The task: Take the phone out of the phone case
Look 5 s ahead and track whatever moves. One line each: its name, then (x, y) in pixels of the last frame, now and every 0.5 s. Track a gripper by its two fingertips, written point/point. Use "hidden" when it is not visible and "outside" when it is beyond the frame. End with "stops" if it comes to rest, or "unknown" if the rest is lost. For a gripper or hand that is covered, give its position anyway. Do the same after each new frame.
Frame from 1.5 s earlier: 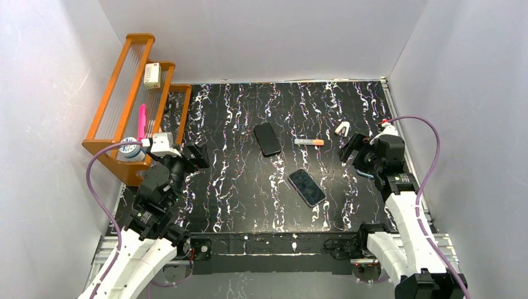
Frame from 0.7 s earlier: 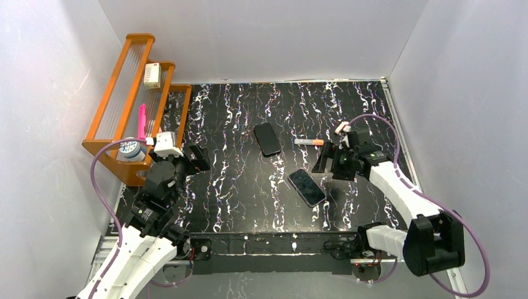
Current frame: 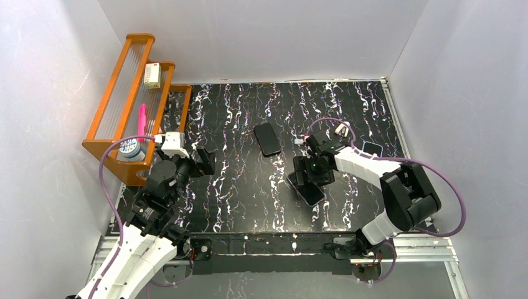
black phone with purple edge: (306, 188) (300, 189) (293, 189) (286, 188) (279, 183) (273, 182) (271, 181) (271, 175) (262, 154) (259, 148) (259, 145)
clear phone case with white ring: (306, 188) (300, 189) (293, 189) (286, 188) (279, 183) (273, 182) (271, 181) (271, 175) (262, 154) (259, 148) (259, 145)
robot's left gripper: (190, 150)/(214, 149) (194, 152)/(217, 151) (206, 157)/(227, 154) (228, 171)/(246, 165) (243, 172)/(258, 165) (254, 179)/(266, 171) (264, 174)/(270, 170) (269, 166)/(269, 166) (258, 145)/(258, 145) (253, 139)/(253, 138) (255, 138)/(255, 137)
robot's right gripper: (296, 187)/(317, 186) (288, 198)/(309, 190) (282, 198)/(301, 191) (280, 195)/(297, 189) (271, 187)/(287, 183) (266, 185)/(282, 182) (264, 184)/(279, 181) (264, 180)/(278, 175) (277, 163)/(291, 162) (273, 165)/(280, 164) (269, 161)/(273, 160)

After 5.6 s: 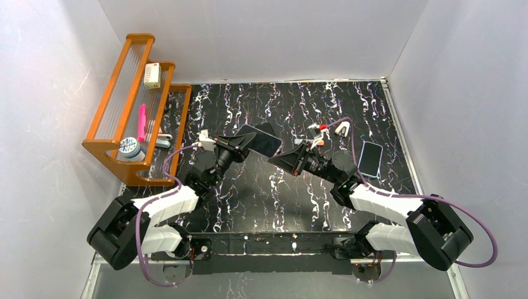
robot's left gripper: (256, 134)/(255, 134) (256, 127)/(256, 126) (253, 128)/(253, 127) (254, 133)/(255, 133) (258, 134)/(258, 134) (262, 137)/(262, 137) (263, 139)/(263, 139) (265, 139)/(265, 139) (265, 139)/(266, 138) (268, 137)/(268, 137) (265, 135)/(265, 134)
robot's right gripper: (270, 159)/(270, 159) (267, 157)/(267, 156) (267, 162)/(276, 152) (272, 166)/(282, 154) (268, 176)/(269, 164) (265, 171)/(265, 163) (264, 170)/(264, 170) (263, 170)/(263, 169) (261, 168)/(261, 167) (262, 159)/(263, 156) (270, 165)/(274, 157)

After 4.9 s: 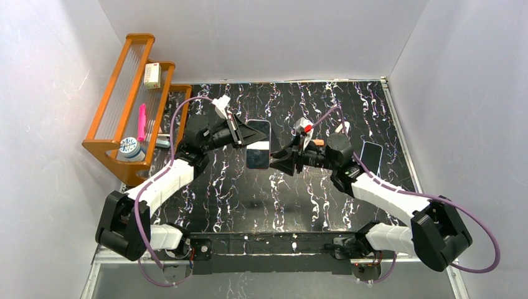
black phone with purple edge: (258, 144) (257, 142) (257, 139) (259, 141) (262, 146) (264, 146) (266, 144) (270, 145) (274, 149) stops
clear phone case with white ring: (258, 144) (257, 142) (257, 139) (259, 141) (262, 146) (264, 146) (266, 144) (270, 145) (274, 150) (277, 153) (278, 154)
robot's left gripper: (265, 135)/(265, 135) (264, 133)/(264, 132) (263, 130)/(263, 129) (267, 133)/(267, 132) (269, 138)/(269, 137) (271, 138)/(271, 138) (268, 139)/(273, 134) (250, 141)/(266, 138) (256, 148)/(275, 153) (267, 158)/(280, 165) (267, 159)/(278, 165)

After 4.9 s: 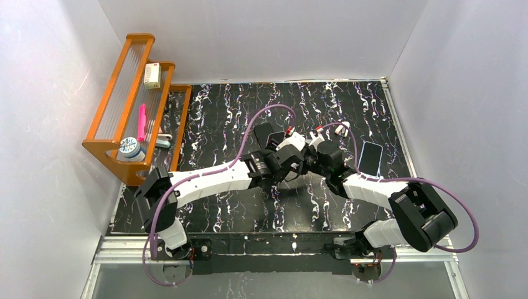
black phone with purple edge: (274, 151) (273, 150) (273, 149) (275, 156) (280, 168) (269, 168) (269, 174) (274, 175) (275, 176) (273, 178) (270, 175)
clear phone case with white ring: (278, 154) hidden hidden hidden (293, 149) (307, 141) (304, 162) (304, 168) (304, 173) (298, 180) (290, 175)
robot's left gripper: (267, 159)/(278, 165) (268, 157)/(274, 160) (269, 157)/(272, 159) (271, 163)/(272, 163) (276, 177)/(277, 177) (263, 177)/(264, 177) (265, 183)/(265, 183) (270, 186)/(272, 188) (272, 185)/(281, 193) (257, 170)/(278, 177) (250, 174)/(270, 174)
robot's right gripper: (277, 161)/(279, 162) (276, 159)/(277, 160) (276, 157)/(277, 158) (278, 161)/(279, 163) (292, 158)/(293, 159) (308, 151)/(309, 152) (305, 175)/(307, 176) (305, 183)/(307, 184) (306, 186)/(308, 187) (300, 190)/(302, 191) (293, 184)/(295, 186)

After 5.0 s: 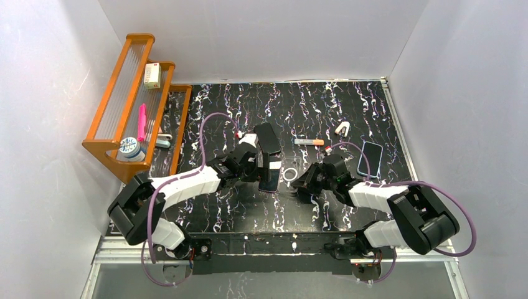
black phone in black case: (267, 139) (267, 139) (267, 139) (267, 139) (267, 139) (267, 139) (268, 139) (269, 139) (269, 139) (259, 137) (239, 134)
robot's left gripper: (249, 173)/(270, 173) (247, 167)/(268, 166) (244, 166)/(266, 166) (242, 165)/(264, 165) (240, 164)/(262, 163) (237, 160)/(260, 158) (243, 151)/(265, 148) (255, 143)/(276, 140) (256, 140)/(277, 138) (252, 138)/(268, 135) (227, 137)/(245, 133)
robot's right gripper: (292, 184)/(294, 185) (289, 187)/(294, 190) (286, 180)/(296, 184) (279, 182)/(294, 186) (282, 182)/(302, 185) (279, 174)/(299, 175) (277, 176)/(297, 175) (293, 171)/(314, 172) stops

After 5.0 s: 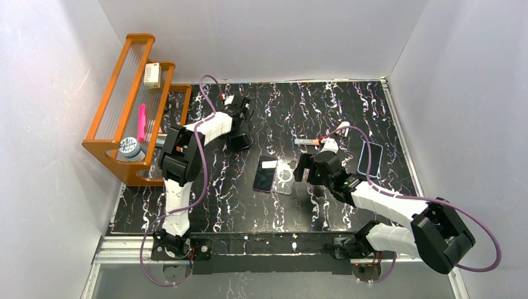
black phone in black case: (238, 134) (237, 135) (243, 141) (251, 140) (258, 140) (268, 140) (281, 142) (279, 143) (277, 144) (273, 142) (270, 141)
robot's left gripper: (227, 137)/(245, 133) (230, 138)/(244, 134) (236, 146)/(249, 139) (250, 144)/(263, 137) (255, 143)/(269, 138) (251, 140)/(268, 135) (255, 135)/(268, 132) (266, 137)/(274, 135) (273, 134)/(275, 133) (273, 133)/(273, 132) (264, 130)/(264, 129)
robot's right gripper: (295, 171)/(316, 173) (292, 173)/(311, 175) (279, 170)/(297, 172) (262, 157)/(276, 159) (262, 153)/(264, 153) (271, 156)/(272, 156) (284, 157)/(285, 157) (281, 156)/(281, 156) (279, 157)/(279, 156) (277, 155)/(276, 154) (272, 154)/(271, 154)

